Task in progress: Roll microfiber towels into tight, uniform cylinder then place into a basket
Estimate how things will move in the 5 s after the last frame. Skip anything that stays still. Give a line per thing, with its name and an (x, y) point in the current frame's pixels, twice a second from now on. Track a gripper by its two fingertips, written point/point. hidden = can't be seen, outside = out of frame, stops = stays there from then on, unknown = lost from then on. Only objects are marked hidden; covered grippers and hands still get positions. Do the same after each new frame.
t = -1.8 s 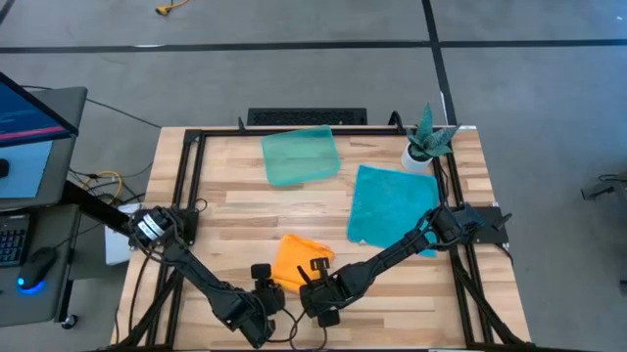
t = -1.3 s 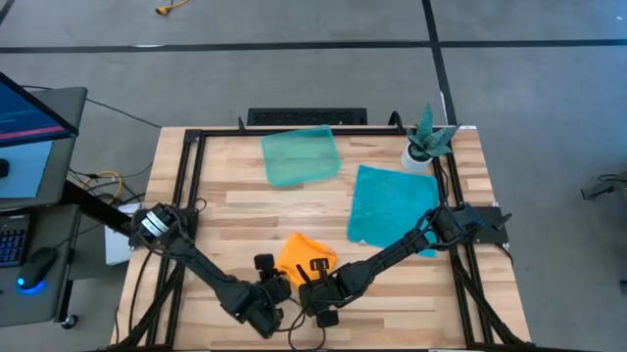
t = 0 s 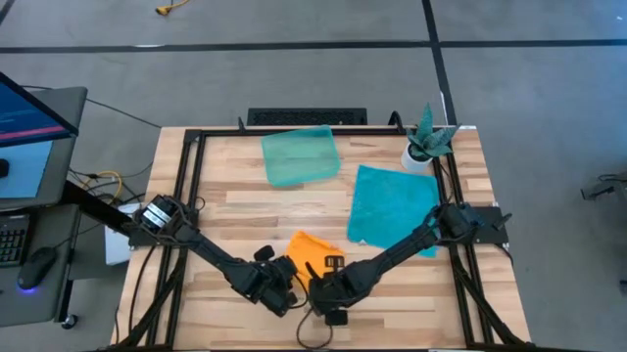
orange microfiber towel: (312, 263) (310, 264) (310, 263) (310, 261) (309, 260) (307, 261) (307, 261) (308, 260) (312, 259) (308, 273) (303, 284)
robot's left gripper: (282, 273)/(286, 280) (281, 276)/(286, 283) (282, 276)/(286, 283) (282, 275)/(287, 282) (282, 275)/(286, 283) (276, 280)/(278, 288) (280, 286)/(279, 294) (288, 273)/(287, 281) (286, 261)/(286, 268) (279, 279)/(279, 280) (268, 308)/(268, 309)
robot's right gripper: (326, 297)/(326, 288) (325, 317)/(323, 310) (315, 296)/(313, 290) (319, 290)/(317, 278) (319, 285)/(319, 275) (320, 282)/(320, 279) (321, 283)/(321, 281) (321, 284)/(321, 282) (322, 286)/(322, 285) (321, 297)/(321, 296) (317, 327)/(316, 325)

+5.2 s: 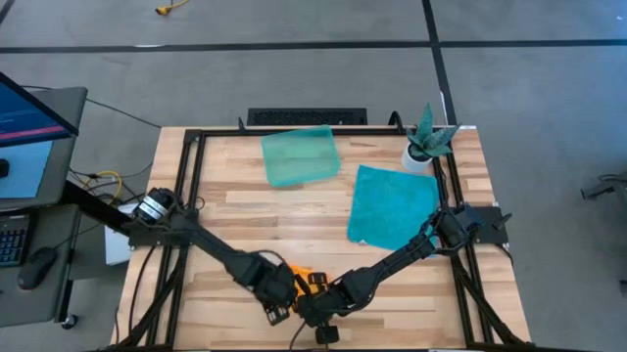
orange microfiber towel: (301, 287) (302, 285) (301, 282) (301, 279) (300, 276) (299, 274) (298, 272) stops
robot's left gripper: (268, 301)/(268, 302) (274, 291)/(275, 291) (267, 288)/(268, 289) (267, 289)/(267, 289) (267, 289)/(267, 290) (266, 288)/(269, 291) (267, 279)/(270, 286) (275, 285)/(275, 294) (283, 282)/(283, 290) (283, 269)/(284, 277) (277, 273)/(280, 279)
robot's right gripper: (316, 325)/(316, 324) (316, 323)/(316, 319) (312, 339)/(309, 331) (299, 309)/(297, 303) (303, 293)/(303, 287) (306, 286)/(306, 280) (311, 285)/(311, 279) stops

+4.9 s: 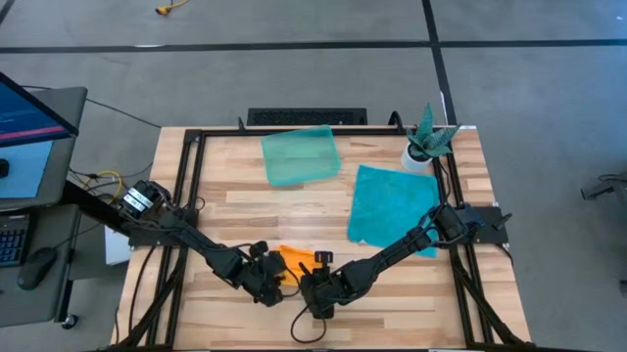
robot's left gripper: (280, 271)/(282, 278) (274, 279)/(278, 285) (273, 280)/(277, 286) (273, 280)/(277, 286) (273, 280)/(277, 286) (273, 280)/(276, 286) (273, 280)/(275, 287) (271, 299)/(270, 308) (268, 304)/(267, 313) (272, 305)/(271, 310) (277, 296)/(275, 307)

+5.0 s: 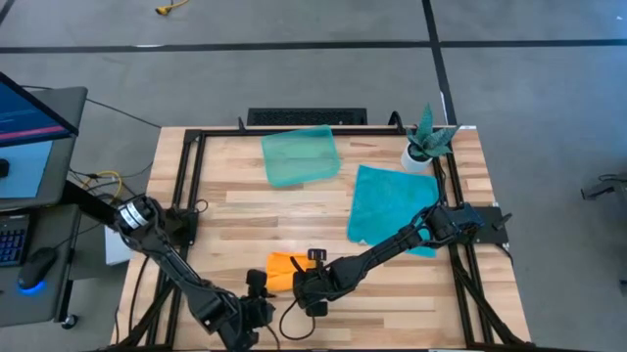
orange microfiber towel: (290, 272) (291, 272) (291, 272) (292, 270) (293, 268) (291, 278) (287, 293) (289, 290) stops
robot's left gripper: (277, 296)/(275, 307) (279, 290)/(278, 302) (276, 287)/(275, 297) (276, 270)/(276, 279) (273, 266)/(274, 274) (269, 286)/(269, 288) (262, 299)/(262, 300) (267, 285)/(268, 286) stops
robot's right gripper: (309, 284)/(309, 282) (309, 285)/(309, 283) (309, 286)/(309, 284) (310, 287)/(310, 285) (310, 289)/(310, 288) (311, 302)/(311, 301) (308, 322)/(308, 320) (310, 320)/(310, 318) (310, 319)/(310, 314) (312, 316)/(312, 306) (316, 321)/(314, 312)

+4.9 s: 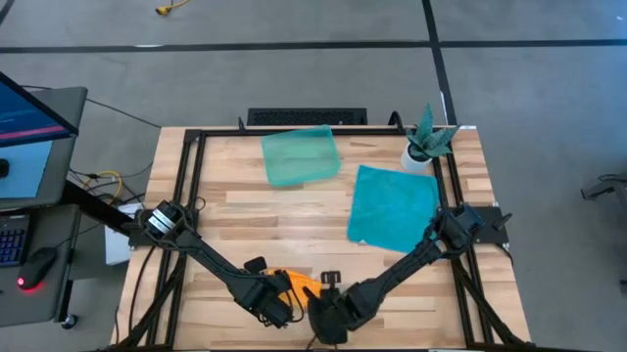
orange microfiber towel: (293, 290) (292, 288) (292, 286) (292, 281) (290, 279) (287, 278) stops
robot's left gripper: (268, 286)/(268, 288) (268, 286)/(269, 288) (268, 286)/(269, 288) (269, 283)/(271, 288) (269, 281)/(271, 289) (262, 280)/(263, 288) (265, 280)/(267, 288) (266, 275)/(268, 283) (267, 277)/(269, 284) (266, 276)/(268, 285) (260, 273)/(262, 284)
robot's right gripper: (321, 311)/(321, 302) (302, 316)/(300, 308) (308, 298)/(308, 290) (310, 291)/(310, 282) (310, 290)/(311, 282) (312, 290)/(313, 282) (314, 296)/(314, 288) (296, 286)/(296, 278) (298, 282)/(298, 274) stops

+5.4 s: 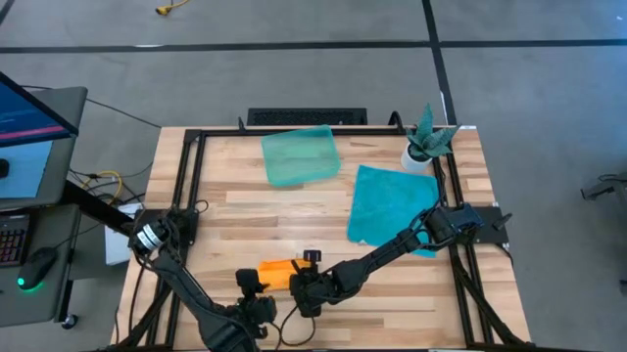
robot's left gripper: (269, 283)/(271, 294) (268, 279)/(269, 287) stops
robot's right gripper: (299, 282)/(299, 277) (299, 282)/(300, 278) (300, 283)/(300, 278) (303, 286)/(303, 275) (310, 298)/(308, 287) (306, 294)/(304, 284) (302, 290)/(298, 276) (302, 281)/(301, 267) (304, 291)/(303, 279) (302, 303)/(300, 288) (300, 286)/(298, 273)

